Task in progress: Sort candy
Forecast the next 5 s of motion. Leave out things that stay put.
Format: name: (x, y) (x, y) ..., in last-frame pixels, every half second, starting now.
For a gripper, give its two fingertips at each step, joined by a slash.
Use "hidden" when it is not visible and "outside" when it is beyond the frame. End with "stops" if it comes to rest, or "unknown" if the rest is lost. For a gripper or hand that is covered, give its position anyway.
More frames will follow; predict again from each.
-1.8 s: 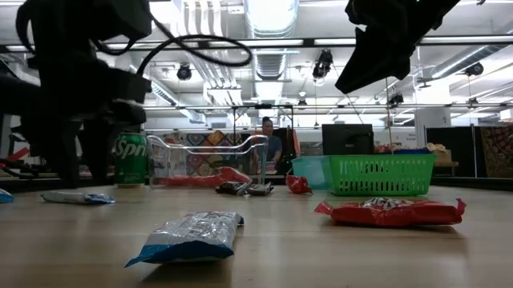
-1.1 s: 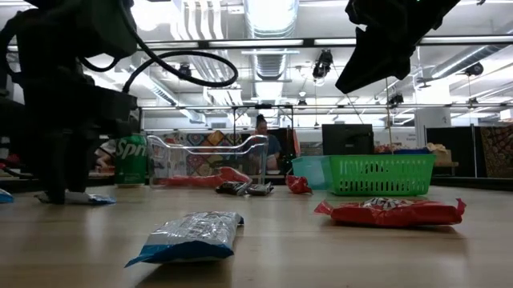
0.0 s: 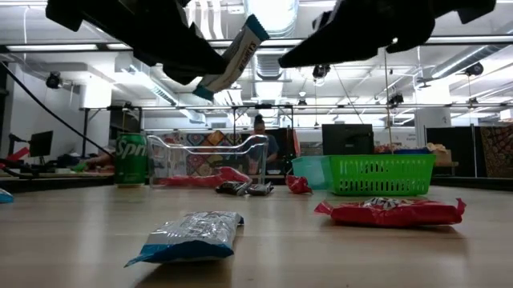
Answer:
white and blue candy bar: (232, 58) (246, 66) (260, 75) (274, 83) (296, 111) (318, 138) (329, 153) hidden hidden hidden hidden
robot's left gripper: (228, 70)/(227, 68) (248, 75)/(247, 74) (251, 76)/(251, 75) (220, 88)/(218, 86) (207, 75)/(205, 71) (207, 76)/(205, 72) (207, 76)/(205, 73) (208, 78)/(207, 75) (208, 80)/(207, 77) (209, 79)/(208, 76) (214, 81)/(212, 78)
robot's right gripper: (285, 61)/(282, 63) (269, 46)/(263, 48) (268, 51)/(267, 51) (285, 68)/(285, 68) (326, 119)/(326, 119) (328, 127)/(328, 127) (324, 145)/(324, 145) (325, 154)/(327, 150) (325, 142)/(326, 138) (325, 106)/(328, 107) (345, 72)/(345, 80)

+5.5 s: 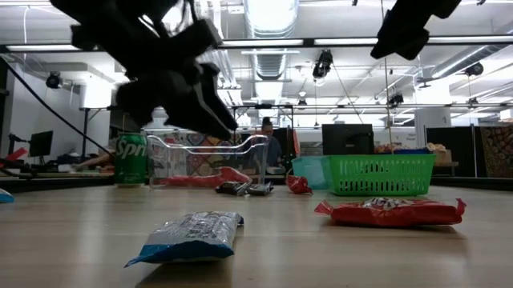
brown candy bar: (232, 188) (233, 188) (235, 188) (234, 185) (240, 162) (266, 97) (292, 61) (321, 62) (324, 60) (326, 58) (349, 114)
robot's left gripper: (235, 127)/(230, 135) (238, 166)/(232, 177) (234, 185)/(229, 195) (231, 191)/(230, 193) (241, 161)/(241, 161) (264, 93)/(264, 93) (290, 59)/(290, 59) (322, 57)/(323, 57) (327, 51)/(327, 51) (326, 55)/(331, 54) (311, 89)/(321, 88)
robot's right gripper: (381, 39)/(375, 53) (385, 36)/(379, 50) (382, 38)/(377, 52) (382, 38)/(377, 52) (364, 52)/(361, 63) (330, 26)/(330, 35) (332, 11)/(332, 23) (333, 28)/(334, 38) (334, 35)/(334, 39) (334, 39)/(335, 39) (353, 105)/(353, 105)

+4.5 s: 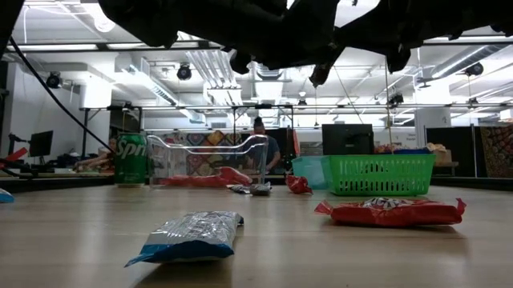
brown candy bar: (326, 58) (349, 114) (363, 149) (362, 150) hidden hidden hidden hidden hidden hidden hidden
white and blue candy bar: (2, 196) (2, 196) (2, 196) (2, 196) (2, 196) (2, 196) (2, 196) (5, 194) (46, 196) (74, 199) (98, 188)
robot's left gripper: (326, 55)/(331, 54) (311, 89)/(321, 88) (297, 53)/(302, 48) (178, 110)/(178, 106) (106, 135)/(105, 135) (51, 137)/(45, 137) outside outside (16, 195)/(16, 195) (79, 156)/(76, 156) (72, 208)/(38, 215)
robot's right gripper: (334, 39)/(335, 39) (353, 105)/(353, 105) (363, 134)/(363, 134) (361, 129)/(369, 134) (351, 101)/(359, 105) (349, 97)/(357, 101) (351, 98)/(358, 103) stops

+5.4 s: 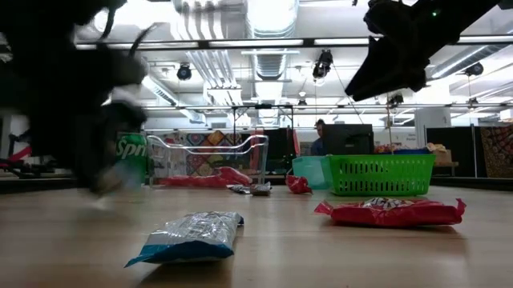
white and blue candy bar: (117, 176) (242, 20) (261, 24) (279, 49) (297, 74) (315, 103) (335, 138) hidden hidden hidden hidden
robot's left gripper: (96, 193)/(94, 193) (241, 33)/(241, 32) (266, 38)/(266, 37) (281, 44)/(281, 42) (270, 69)/(270, 62) (237, 88)/(235, 80) (228, 105)/(228, 101) (229, 106)/(230, 102) stops
robot's right gripper: (348, 92)/(354, 97) (289, 35)/(288, 47) (279, 11)/(274, 26) (277, 8)/(275, 14) (280, 21)/(280, 22) (319, 106)/(320, 106) (332, 128)/(333, 128) (327, 143)/(329, 143) (317, 135)/(326, 137) (323, 129)/(331, 130) (341, 116)/(346, 117)

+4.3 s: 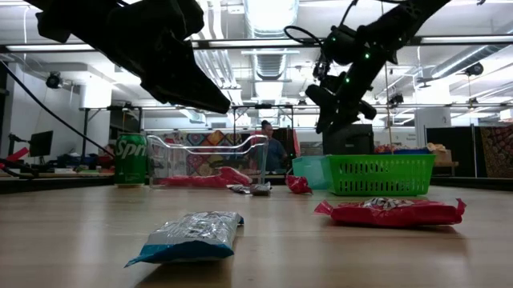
robot's left gripper: (227, 109)/(228, 105) (227, 109)/(229, 106) (245, 106)/(246, 104) (258, 145)/(261, 150) (260, 177)/(262, 184) (259, 182)/(262, 188) (256, 195)/(257, 197) (259, 182)/(259, 182) (265, 169)/(265, 169) (258, 181)/(258, 189) (257, 194)/(257, 196)
robot's right gripper: (319, 129)/(328, 131) (336, 127)/(342, 127) (346, 99)/(348, 103) (354, 82)/(355, 88) (354, 81)/(355, 87) (358, 92)/(360, 97) (358, 94)/(360, 100) (344, 86)/(344, 90) (320, 111)/(318, 110) stops

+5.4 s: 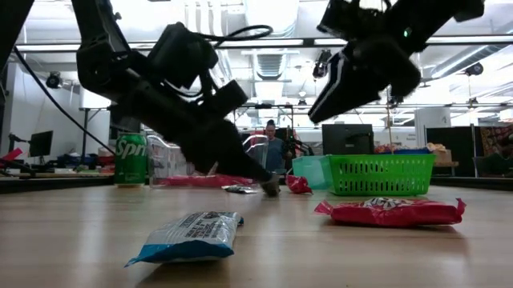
brown candy bar: (270, 185) (282, 171) (288, 165) (292, 147) (297, 129) (328, 134) (351, 140) (346, 152) hidden hidden hidden
robot's left gripper: (268, 177)/(268, 177) (279, 155)/(279, 155) (284, 144)/(284, 144) (284, 137)/(284, 137) (280, 102)/(282, 99) (250, 79)/(251, 72) (247, 81)/(248, 74) (246, 89)/(247, 82) (223, 119)/(224, 113) (135, 142)/(137, 139) outside
robot's right gripper: (314, 120)/(311, 117) (297, 159)/(294, 151) (288, 163)/(287, 161) (288, 159)/(288, 158) (297, 124)/(297, 124) (343, 108)/(343, 108) (357, 145)/(357, 145) (352, 146)/(351, 144) (352, 136)/(352, 134) (351, 113)/(351, 114) (349, 104)/(348, 105)

